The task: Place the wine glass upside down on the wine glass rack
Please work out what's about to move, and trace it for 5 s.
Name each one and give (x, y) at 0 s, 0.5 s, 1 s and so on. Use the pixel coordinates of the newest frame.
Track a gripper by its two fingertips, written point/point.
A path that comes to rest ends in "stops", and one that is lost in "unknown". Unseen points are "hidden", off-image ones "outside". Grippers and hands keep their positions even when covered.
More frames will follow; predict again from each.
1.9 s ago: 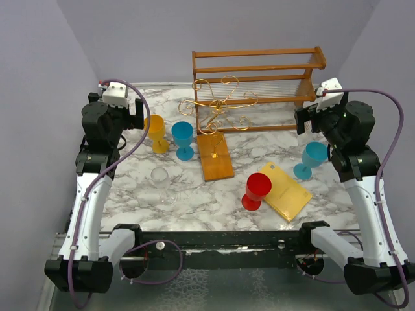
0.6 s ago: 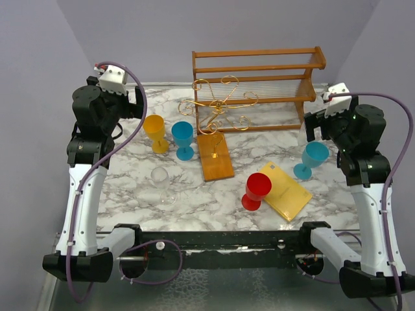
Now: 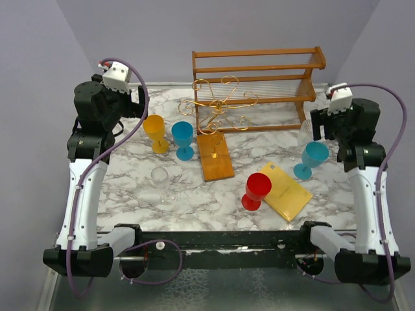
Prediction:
clear ribbed wine glass: (303, 137) (303, 137) (303, 137) (304, 130) (305, 100) (309, 63) (294, 46) (271, 50) (263, 59) (264, 62) (266, 64)
robot's left gripper: (121, 90)/(149, 98) (123, 90)/(151, 98) (124, 91)/(152, 99) (126, 91)/(153, 99) (127, 88)/(154, 97) (128, 59)/(155, 65) (158, 47)/(182, 51) (201, 46)/(219, 52) (215, 57)/(223, 58) (222, 65)/(227, 66) (228, 68)/(229, 68)
robot's right gripper: (315, 125)/(339, 119) (315, 119)/(326, 117) (314, 122)/(319, 120) (313, 121)/(314, 120) (313, 92)/(314, 92) (327, 53)/(328, 52) (325, 31)/(326, 30) (291, 38)/(292, 37) (284, 47)/(285, 47) (286, 49)/(287, 48) (287, 52)/(287, 51)

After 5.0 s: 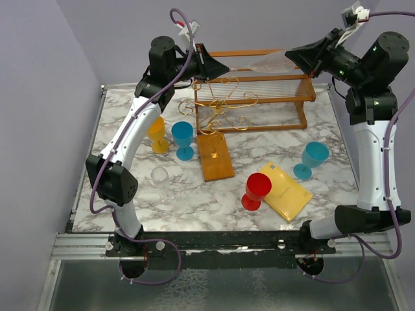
clear ribbed wine glass: (266, 64) (230, 49) (194, 59) (167, 71) (178, 89) (192, 106) (202, 112) stops
robot's left gripper: (228, 68)/(229, 68) (191, 49)/(191, 49) (130, 31)/(130, 31) (135, 42)/(135, 42) (161, 58)/(161, 58) (188, 73)/(188, 74) (202, 75)/(202, 76) (203, 75)/(203, 75) (195, 76)/(195, 76) (196, 83)/(196, 83) (196, 86)/(196, 87)
robot's right gripper: (286, 52)/(287, 51) (285, 56)/(304, 43) (283, 68)/(304, 52) (280, 74)/(300, 57) (280, 77)/(299, 60) (279, 79)/(299, 62) (278, 80)/(298, 64) stops

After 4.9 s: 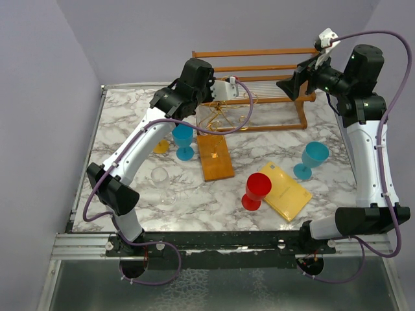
light blue wine glass: (311, 159) (311, 159) (311, 159) (311, 159) (311, 159) (311, 159) (311, 159) (311, 159) (310, 159) (316, 129) (323, 81)
robot's left gripper: (196, 86)/(196, 87) (196, 84)/(197, 87) (198, 86)/(198, 91) (195, 85)/(197, 94) (195, 76)/(204, 96) (191, 63)/(208, 88) (190, 63)/(208, 87) (189, 64)/(206, 88) (188, 64)/(205, 89) (186, 62)/(206, 87) (185, 54)/(211, 73)
robot's right gripper: (278, 82)/(297, 66) (278, 84)/(298, 68) (279, 84)/(299, 68) (279, 84)/(299, 68) (284, 92)/(306, 77) (298, 124)/(322, 113) (321, 140)/(343, 134) (319, 152)/(332, 148) (320, 152)/(325, 150) (325, 135)/(326, 135) (340, 74)/(341, 74)

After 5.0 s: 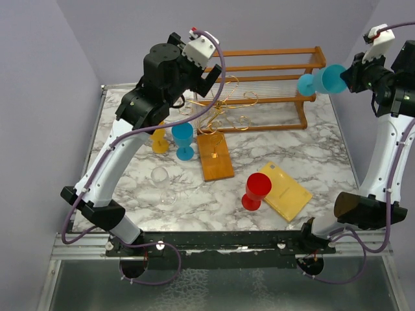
light blue wine glass: (323, 80) (295, 49) (272, 45) (268, 51) (263, 57) (256, 60) (240, 52) (224, 44) (214, 41) (220, 51) (223, 62)
robot's left gripper: (184, 54)/(211, 73) (195, 52)/(218, 62) (221, 55)/(236, 60) (228, 56)/(237, 59) (233, 58)/(234, 58) (227, 55)/(227, 55) (176, 38)/(177, 38) (163, 19)/(164, 19) (183, 26)/(184, 27) (201, 34)/(201, 34) (210, 44)/(210, 45)
robot's right gripper: (340, 74)/(341, 73) (315, 43)/(316, 43) (295, 38)/(296, 38) (285, 49)/(286, 49) (285, 50)/(286, 49) (283, 56)/(287, 53) (283, 70)/(305, 54) (281, 89)/(302, 72) (282, 92)/(304, 74) stops

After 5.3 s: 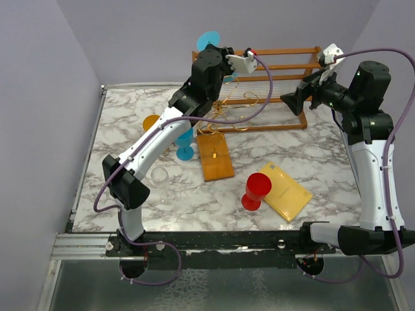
light blue wine glass: (223, 63) (222, 67) (222, 72) (224, 81) (228, 90) (232, 99) (236, 107) (241, 104) (245, 99) (242, 98) (237, 101)
robot's left gripper: (211, 47)/(211, 47) (211, 51)/(211, 51) (211, 54)/(211, 54) (217, 62)/(217, 62) (225, 71)/(225, 71) (228, 80)/(228, 81) (234, 85)/(234, 85) (237, 82)/(237, 82) (240, 76)/(240, 77) (236, 75)/(236, 76) (234, 78)/(234, 79)

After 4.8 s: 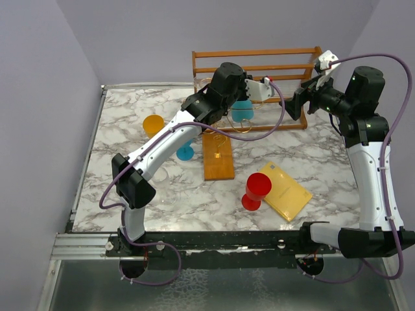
light blue wine glass: (240, 100) (233, 104) (236, 104) (234, 102) (232, 95) (232, 95) (232, 96) (231, 99) stops
red wine glass: (256, 191) (256, 191) (256, 191) (256, 191) (256, 191) (256, 191) (256, 191) (256, 191) (255, 190) (254, 186) (296, 138)
robot's left gripper: (234, 78)/(234, 79) (233, 79)/(234, 82) (234, 80)/(234, 84) (233, 80)/(234, 85) (229, 79)/(231, 85) (220, 79)/(222, 88) (207, 71)/(220, 99) (198, 65)/(213, 93) (198, 65)/(212, 92) (198, 63)/(214, 90) (207, 57)/(227, 84)
robot's right gripper: (280, 101)/(301, 84) (280, 102)/(301, 85) (280, 102)/(301, 85) (280, 102)/(300, 86) (281, 102)/(302, 85) (279, 122)/(296, 102) (267, 163)/(274, 141) (263, 183)/(267, 165) (257, 179)/(258, 175) (254, 171)/(254, 170) (300, 129)/(301, 129)

